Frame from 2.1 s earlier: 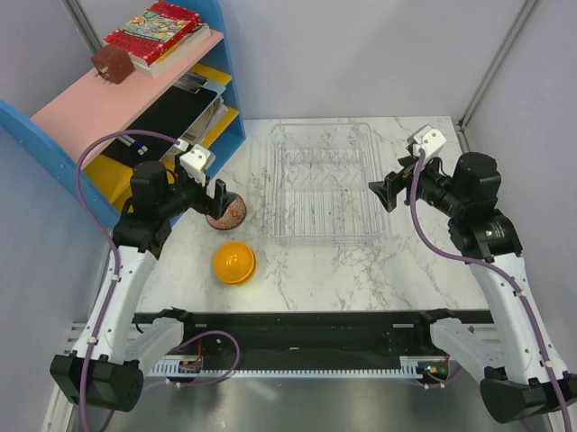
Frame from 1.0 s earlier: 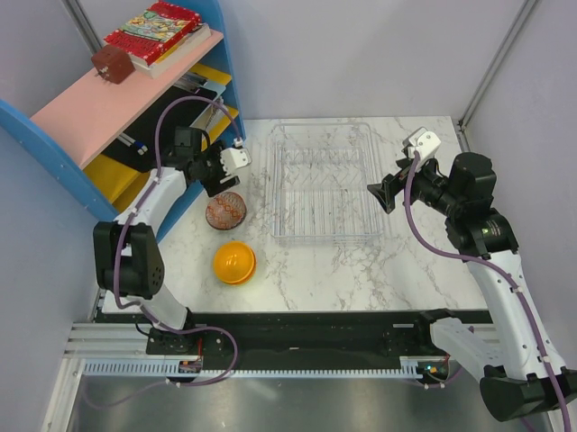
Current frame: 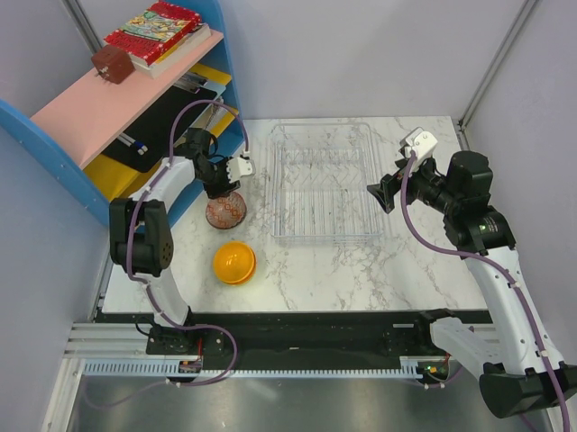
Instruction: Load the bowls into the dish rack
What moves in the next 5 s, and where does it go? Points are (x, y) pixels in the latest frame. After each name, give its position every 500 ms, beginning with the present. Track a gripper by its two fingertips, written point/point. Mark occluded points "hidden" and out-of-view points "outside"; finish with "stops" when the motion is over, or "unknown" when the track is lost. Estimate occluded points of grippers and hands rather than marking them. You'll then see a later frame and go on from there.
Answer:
red and blue patterned bowl: (226, 211) (226, 209) (230, 205) (232, 200) (240, 176) (271, 163) (300, 170) (307, 171) (311, 174) stops
robot's left gripper: (225, 183)/(228, 195) (228, 192)/(228, 192) (228, 190)/(228, 190) (226, 185)/(226, 185) (223, 164)/(223, 164) (263, 144)/(263, 144) (294, 156)/(294, 156) (302, 159)/(302, 159) (305, 160)/(305, 160) (309, 164)/(309, 164) (309, 161)/(309, 161)
robot's right gripper: (369, 186)/(395, 163) (368, 186)/(395, 163) (368, 186)/(395, 163) (369, 186)/(395, 163) (361, 182)/(386, 163) (331, 169)/(344, 165) (324, 176)/(330, 180) stops

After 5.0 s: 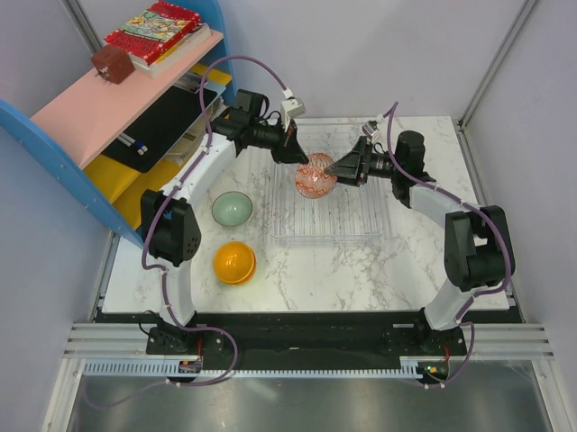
red and blue patterned bowl: (316, 175) (315, 175) (316, 182) (321, 184) (339, 167) (362, 145) (350, 156) (347, 160) (344, 164) (347, 162) (342, 164)
robot's left gripper: (309, 161)/(309, 161) (309, 161)/(309, 161) (308, 164)/(309, 167) (302, 158)/(307, 166) (234, 158)/(252, 168) (227, 187)/(245, 197) (227, 187)/(245, 198) (224, 186)/(241, 196) stops
robot's right gripper: (325, 172)/(327, 178) (324, 172)/(327, 179) (324, 178)/(328, 184) (325, 183)/(333, 190) (339, 157)/(354, 160) (353, 141)/(376, 139) (343, 151)/(365, 145) (336, 157)/(357, 150) (334, 163)/(354, 157) (335, 161)/(355, 155) (328, 167)/(354, 157)

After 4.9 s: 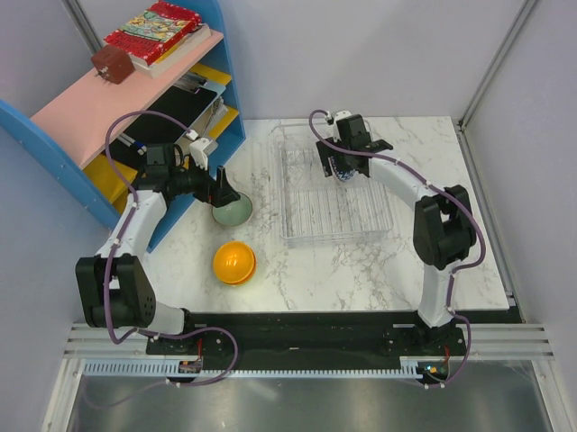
pale green bowl: (232, 209) (232, 209) (232, 209) (231, 208) (230, 205) (235, 194) (271, 190) (273, 187) (279, 183) (284, 188) (284, 189)
robot's left gripper: (221, 186)/(239, 196) (212, 193)/(233, 201) (210, 204)/(230, 211) (225, 211)/(225, 211) (222, 209)/(222, 209) (228, 187)/(228, 187) (267, 179)/(267, 179) (269, 176)/(269, 176) (278, 172)/(278, 173) (283, 179)/(283, 179) (282, 179)/(283, 180)
robot's right gripper: (327, 169)/(354, 160) (335, 148)/(364, 137) (332, 140)/(362, 127) (330, 146)/(359, 132) (329, 148)/(359, 134) (317, 157)/(343, 146) (300, 180)/(313, 177) (297, 184)/(303, 185) (296, 185)/(301, 185) stops

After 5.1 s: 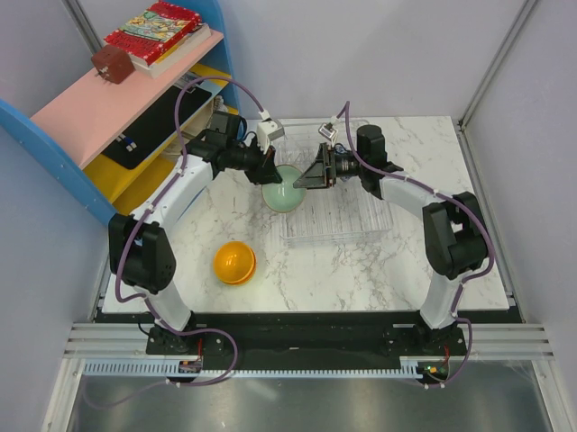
pale green bowl: (284, 189) (288, 198) (297, 181) (309, 158) hidden hidden hidden hidden hidden hidden hidden
robot's left gripper: (282, 179)/(283, 180) (279, 172)/(289, 187) (232, 176)/(246, 187) (221, 196)/(236, 205) (217, 200)/(232, 209) stops
robot's right gripper: (294, 186)/(297, 188) (294, 188)/(299, 190) (301, 177)/(312, 180) (313, 149)/(333, 149) (296, 144)/(319, 139) (295, 142)/(318, 136) (296, 142)/(319, 135) (289, 156)/(311, 148) (288, 159)/(309, 152) (287, 162)/(308, 155) (286, 164)/(312, 153)

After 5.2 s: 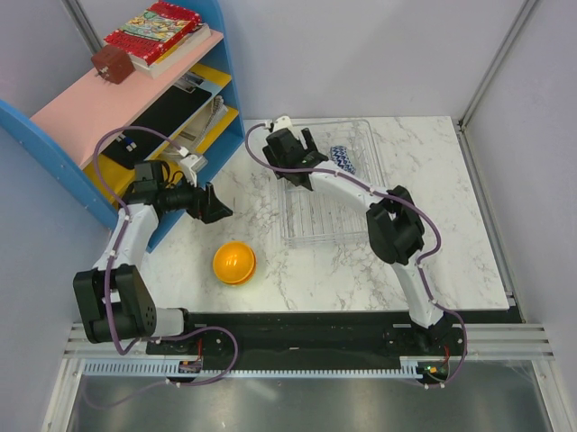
yellow-orange bowl: (234, 262) (234, 262) (234, 262) (234, 262) (233, 262) (233, 256) (235, 250) (247, 222) (263, 208) (273, 198) (278, 191)
robot's left gripper: (217, 201)/(232, 211) (214, 212)/(228, 228) (216, 238)/(224, 259) (222, 239)/(227, 255) (229, 247)/(230, 251) (229, 238)/(229, 238) (231, 238)/(231, 238) (245, 204)/(245, 204) (263, 179)/(263, 179) (274, 178)/(274, 178) (273, 174)/(273, 174)
robot's right gripper: (286, 164)/(312, 152) (276, 148)/(304, 131) (294, 187)/(314, 163) (305, 190)/(325, 165) (304, 191)/(324, 166) (303, 192)/(322, 168) (299, 196)/(317, 173) (291, 192)/(305, 183) (291, 194)/(299, 196) (289, 190)/(296, 192) (289, 190)/(294, 193)

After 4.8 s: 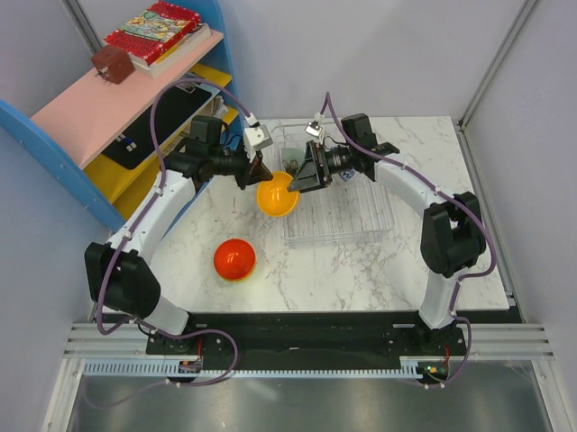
yellow-orange bowl: (278, 193) (278, 190) (278, 186) (277, 187) (293, 181) (330, 185) (355, 193) (358, 194) stops
robot's left gripper: (273, 176)/(273, 176) (274, 174)/(274, 174) (274, 169)/(274, 169) (272, 165)/(279, 180) (255, 158)/(269, 181) (225, 196)/(241, 213) (224, 200)/(241, 218) (225, 202)/(242, 219) (226, 202)/(242, 219) (226, 202)/(242, 219) (225, 207)/(240, 227)
robot's right gripper: (289, 189)/(295, 192) (289, 191)/(292, 196) (291, 185)/(291, 191) (290, 186)/(290, 192) (302, 181)/(309, 184) (331, 181)/(349, 175) (348, 201)/(367, 187) (351, 208)/(366, 190) (348, 214)/(362, 192) (343, 217)/(358, 193) (352, 204)/(367, 180)

